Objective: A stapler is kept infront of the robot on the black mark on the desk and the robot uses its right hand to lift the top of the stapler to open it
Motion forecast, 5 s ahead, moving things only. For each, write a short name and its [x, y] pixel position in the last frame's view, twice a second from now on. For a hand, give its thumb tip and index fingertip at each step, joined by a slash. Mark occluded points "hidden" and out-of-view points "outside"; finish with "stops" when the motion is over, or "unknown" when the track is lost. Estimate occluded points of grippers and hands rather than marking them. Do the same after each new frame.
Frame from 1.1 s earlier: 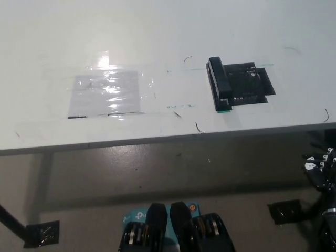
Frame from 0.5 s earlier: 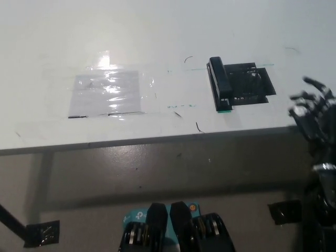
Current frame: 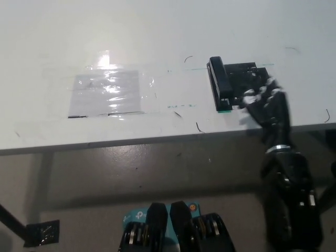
black stapler: [220, 83] [220, 83] [220, 83] [220, 83] [215, 82] [218, 74] [217, 69] [216, 68] [215, 66] [216, 65] [221, 78]
right robot hand: [240, 104]/[255, 74] [223, 105]/[235, 95] [225, 103]/[235, 102] [223, 102]/[235, 101] [215, 97]/[226, 97] [214, 62]/[226, 59] [213, 46]/[223, 40] [214, 45]/[218, 38] [212, 41]/[217, 34] [215, 40]/[219, 33] [231, 68]/[243, 63]

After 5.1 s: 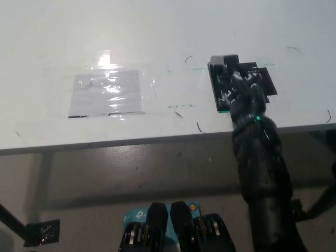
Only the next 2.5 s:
right robot hand: [235, 74]/[247, 69] [218, 101]/[230, 95] [235, 112]/[245, 103] [300, 121]/[307, 102] [316, 158]/[325, 141] [313, 166]/[322, 150]

